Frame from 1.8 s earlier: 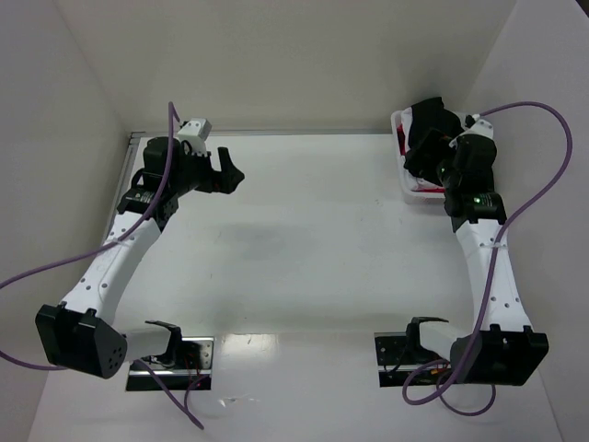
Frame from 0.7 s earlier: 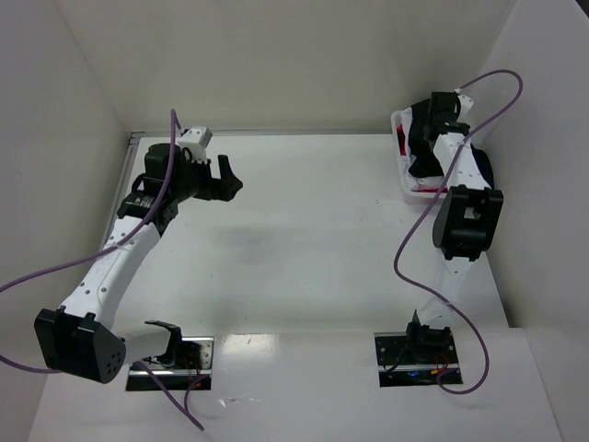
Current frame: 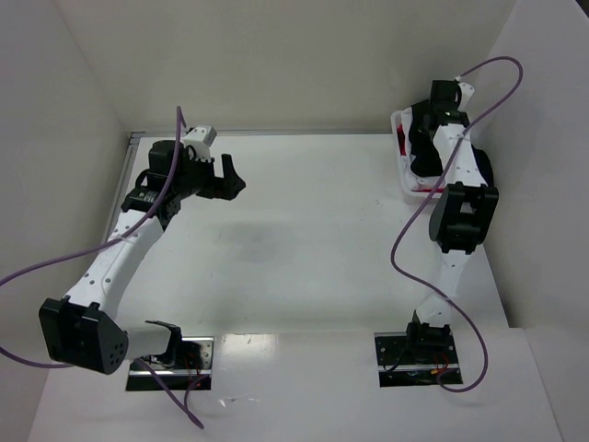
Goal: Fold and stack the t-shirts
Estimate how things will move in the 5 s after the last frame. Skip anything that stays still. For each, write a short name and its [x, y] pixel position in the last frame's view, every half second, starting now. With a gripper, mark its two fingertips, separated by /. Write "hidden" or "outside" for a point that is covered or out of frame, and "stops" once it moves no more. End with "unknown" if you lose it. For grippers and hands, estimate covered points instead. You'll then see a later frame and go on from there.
black t-shirt: [445, 146] [418, 133] [345, 167] [318, 185] [284, 171] [209, 152] [221, 254] [241, 264] stops
robot's left gripper: [218, 178]/[244, 183] [246, 161]/[266, 169] [271, 140]/[287, 154] [314, 174]/[324, 190] [302, 168]/[302, 168] [184, 109]/[184, 109] [256, 203]/[279, 214] [216, 201]/[244, 200] [192, 247]/[213, 229] [192, 255]/[212, 236] [200, 248]/[206, 243]
robot's right gripper: [431, 133]/[431, 133] [369, 91]/[369, 91] [348, 62]/[348, 62] [336, 87]/[336, 87] [337, 94]/[337, 94] [329, 92]/[329, 92] [330, 154]/[331, 154] [319, 164]/[343, 170] [301, 180]/[325, 185] [294, 189]/[318, 193] [294, 189]/[318, 192]

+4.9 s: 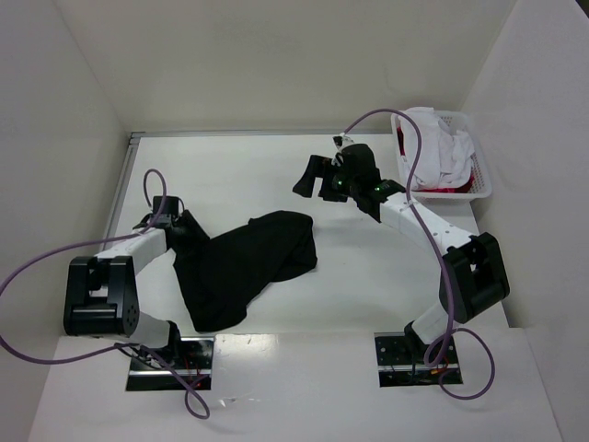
black t-shirt: [241, 263] [243, 253] [239, 189] [260, 225] [280, 259] [284, 260] [284, 260] [284, 260] [281, 261] [275, 259] [274, 256]
robot's left gripper: [196, 251]/[209, 240] [207, 237]/[207, 237] [207, 138]/[207, 138] [226, 135]/[226, 135] [289, 202]/[305, 209] [225, 196]/[249, 191] [194, 225]/[214, 208] [193, 232]/[213, 214] [192, 232]/[212, 214] [204, 237]/[223, 221] [219, 246]/[235, 234]
robot's right gripper: [294, 189]/[318, 192] [295, 188]/[319, 192] [297, 182]/[322, 186] [317, 169]/[341, 173] [337, 171]/[363, 178] [309, 206]/[337, 209] [266, 241]/[294, 234] [262, 242]/[287, 234] [272, 245]/[280, 241] [277, 225]/[279, 224] [301, 211]/[303, 210]

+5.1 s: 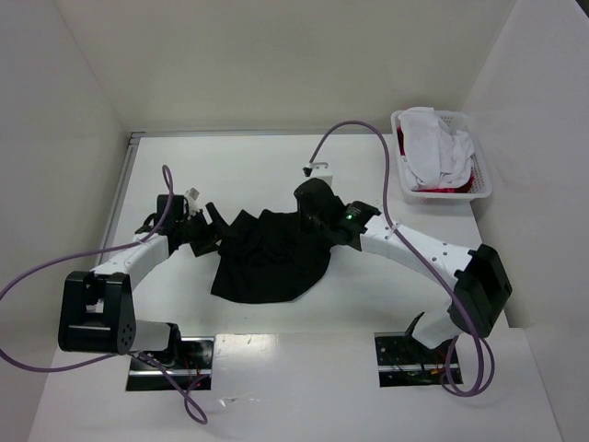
black t-shirt: [274, 256] [274, 257] [274, 257] [274, 257] [275, 255] [277, 254] [279, 253] [281, 253] [289, 249] stops
robot's left gripper: [219, 246]/[237, 234] [216, 245]/[233, 234] [214, 245]/[232, 233] [215, 245]/[232, 233] [217, 245]/[233, 235] [213, 222]/[230, 214] [248, 240]/[265, 238] [250, 246]/[270, 245] [232, 263]/[253, 252] [218, 282]/[232, 265] [217, 293]/[231, 278]
robot's right gripper: [298, 219]/[307, 218] [264, 225]/[288, 219] [264, 223]/[276, 219] [275, 217]/[275, 217] [304, 201]/[304, 201] [343, 216]/[343, 216] [359, 221]/[359, 221] [365, 224]/[365, 224] [376, 220]/[376, 220] [380, 217]/[380, 217] [377, 215]/[377, 215]

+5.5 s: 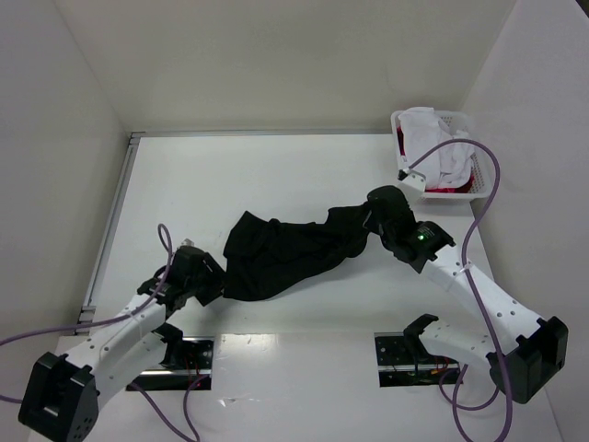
black t-shirt: [290, 250] [288, 232] [287, 211] [290, 172] [304, 189] [300, 232] [287, 233] [278, 188] [268, 143] [272, 178] [281, 240]
robot's left gripper: [221, 292]/[234, 280] [227, 286]/[227, 286] [221, 204]/[221, 204] [176, 121]/[176, 121] [117, 146]/[117, 146] [194, 160]/[194, 160] [204, 163]/[204, 163] [204, 139]/[204, 139] [174, 108]/[174, 108] [120, 140]/[120, 140] [159, 140]/[159, 140]
robot's right gripper: [374, 214]/[374, 214] [373, 212]/[373, 212] [380, 174]/[380, 174] [419, 101]/[419, 101] [512, 118]/[512, 118] [380, 158]/[380, 158] [355, 156]/[355, 156] [344, 110]/[344, 110] [369, 93]/[369, 93] [445, 137]/[445, 137] [383, 133]/[383, 133]

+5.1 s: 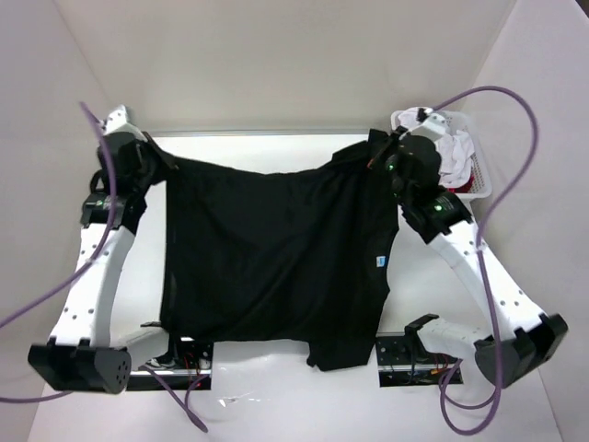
black t-shirt: [283, 255] [284, 232] [283, 220] [283, 210] [283, 214] [283, 219] stops
robot's left gripper: [171, 155]/[171, 155] [191, 171]/[191, 171] [198, 156]/[198, 156] [196, 145]/[196, 145] [197, 157]/[197, 157] [195, 176]/[195, 176] [196, 192]/[196, 192] [197, 195]/[197, 195] [189, 192]/[203, 182] [188, 179]/[207, 167] [190, 183]/[210, 170]
robot's right gripper: [375, 143]/[375, 143] [352, 161]/[352, 161] [342, 140]/[342, 140] [342, 131]/[342, 131] [344, 151]/[344, 151] [351, 163]/[351, 163] [351, 183]/[351, 183] [352, 197]/[352, 197] [344, 178]/[364, 191] [336, 181]/[348, 188] [315, 195]/[326, 199]

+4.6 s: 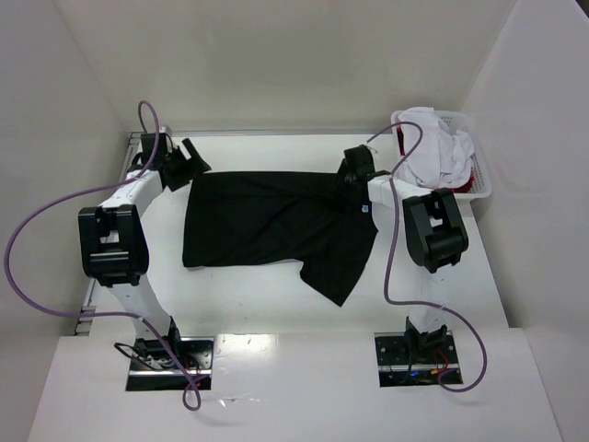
black t-shirt: [283, 224] [283, 224] [283, 224] [283, 223] [283, 221] [283, 222] [283, 222] [283, 222] [283, 222] [289, 218] [295, 214]
robot's right gripper: [331, 188]/[343, 194] [315, 195]/[326, 199] [314, 201]/[324, 204] [314, 201]/[319, 202] [318, 202]/[318, 202] [308, 214]/[311, 214] [320, 186]/[343, 194] [350, 180]/[368, 188] [356, 180]/[359, 181] [363, 178]/[363, 178] [368, 158]/[368, 158]

